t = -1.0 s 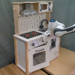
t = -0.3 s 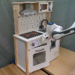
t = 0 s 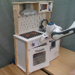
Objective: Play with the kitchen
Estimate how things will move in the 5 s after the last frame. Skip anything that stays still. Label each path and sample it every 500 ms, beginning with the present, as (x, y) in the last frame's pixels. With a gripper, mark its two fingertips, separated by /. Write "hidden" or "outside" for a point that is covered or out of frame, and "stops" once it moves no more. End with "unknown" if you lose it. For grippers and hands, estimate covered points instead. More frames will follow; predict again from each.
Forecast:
white oven door with window and gray handle: (39, 58) (39, 58) (39, 58) (40, 59) (41, 60) (41, 60) (41, 60) (42, 61) (42, 63) (42, 64) (42, 64)
white robot gripper: (44, 45)/(45, 45) (44, 46)/(45, 45) (44, 47)/(45, 47) (45, 49)/(46, 49) (46, 51)/(47, 51) (47, 53)/(47, 52) (47, 53)/(48, 53) (47, 54)/(48, 54) (48, 55)/(49, 55) (48, 56)/(49, 56) (48, 54)/(49, 55)

